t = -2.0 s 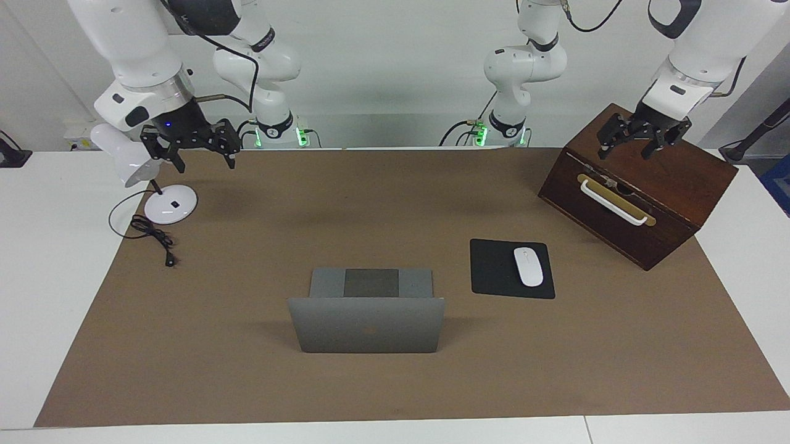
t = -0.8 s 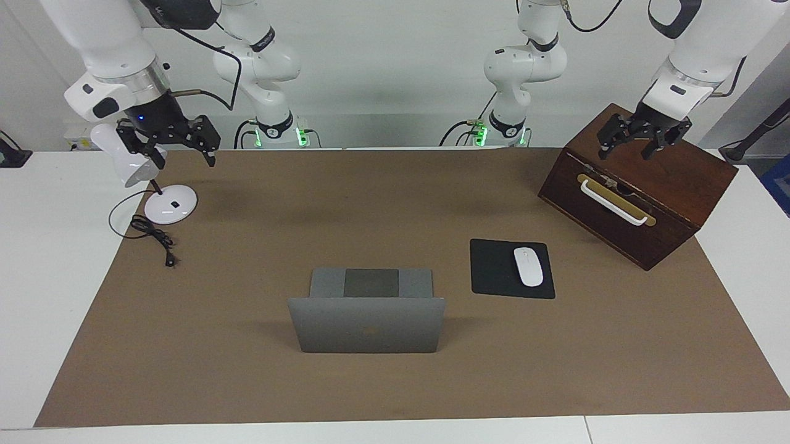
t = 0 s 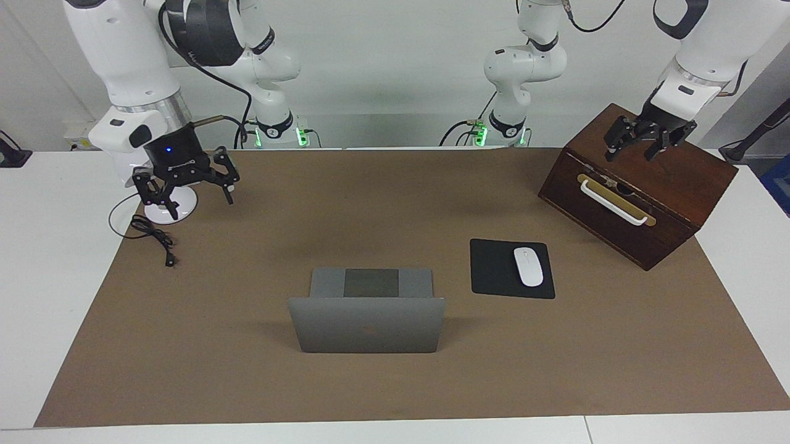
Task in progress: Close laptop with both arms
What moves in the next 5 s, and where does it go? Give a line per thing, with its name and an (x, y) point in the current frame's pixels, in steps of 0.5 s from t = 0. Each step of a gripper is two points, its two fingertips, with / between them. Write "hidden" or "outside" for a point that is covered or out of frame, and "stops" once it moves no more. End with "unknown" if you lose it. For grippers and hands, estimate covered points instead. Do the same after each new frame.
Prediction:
robot's left gripper: (610, 158)/(647, 156) (629, 169)/(636, 169) (604, 184)/(605, 184) (550, 209)/(550, 209) (500, 215)/(500, 215) (466, 221)/(466, 221) (441, 232)/(441, 232) (433, 245)/(433, 245) (424, 264)/(425, 264) (427, 272)/(428, 272) (431, 281)/(431, 282)
robot's right gripper: (177, 215)/(227, 202) (192, 233)/(242, 214) (224, 255)/(243, 245) (233, 256)/(233, 256) (236, 269)/(236, 268) (268, 272)/(268, 272) (292, 302)/(292, 302) (310, 320)/(310, 320) (316, 335)/(316, 335) (320, 337)/(320, 337) (325, 337)/(325, 337)

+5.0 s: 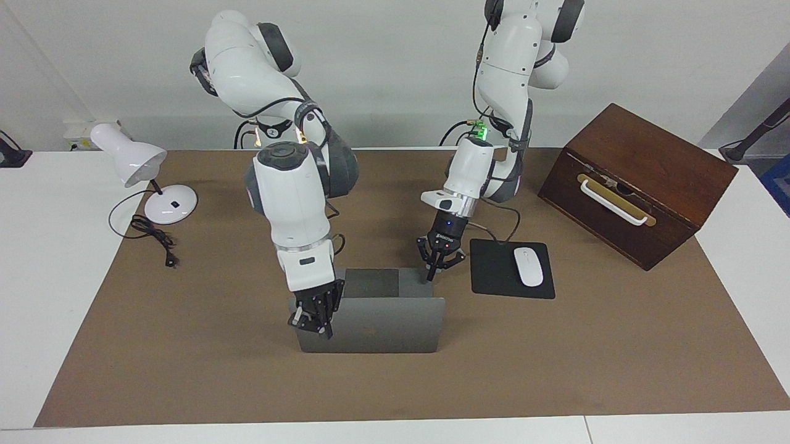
robot's right gripper: (325, 337)/(325, 337) (325, 337)/(325, 337) (325, 337)/(325, 337) (330, 335)/(330, 335) (338, 326)/(338, 326) (348, 317)/(349, 317) (356, 313)/(357, 313) (358, 310)/(358, 310) (361, 307)/(361, 307) stops

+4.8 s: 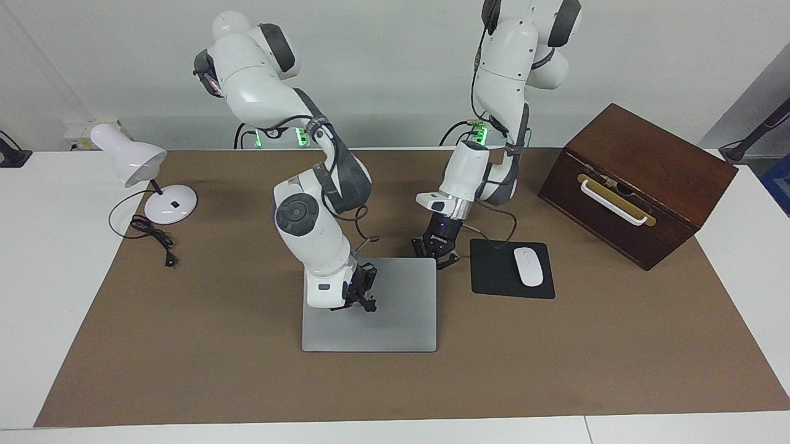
robot's left gripper: (425, 281)/(425, 281) (425, 281)/(425, 281) (425, 281)/(425, 281) (425, 281)/(425, 281) (425, 281)/(425, 281) (425, 281)/(425, 281) (431, 283)/(431, 283) (440, 270)/(440, 270) (453, 237)/(453, 237) (497, 196)/(498, 196) (556, 167)/(564, 169)
robot's right gripper: (361, 303)/(362, 303) (363, 305)/(363, 305) (364, 306)/(364, 306) (364, 306)/(365, 306) (364, 306)/(365, 306) (359, 301)/(359, 301) (337, 277)/(337, 277) (316, 254)/(317, 254) (296, 228)/(296, 228) (269, 199)/(288, 192) (237, 180)/(279, 166)

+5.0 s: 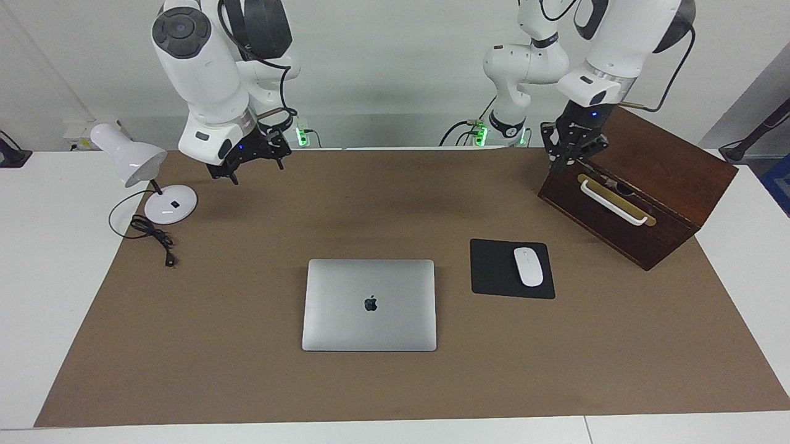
robot's left gripper: (552, 170)/(558, 171) (602, 148)/(643, 150) (610, 154)/(652, 156) (606, 164)/(648, 166) (601, 167)/(642, 169) stops
robot's right gripper: (237, 182)/(279, 168) (224, 165)/(266, 154) (210, 173)/(253, 163) (202, 179)/(246, 170) (200, 179)/(244, 170) (198, 179)/(242, 170) (196, 179)/(240, 171) (194, 179)/(238, 171) stops

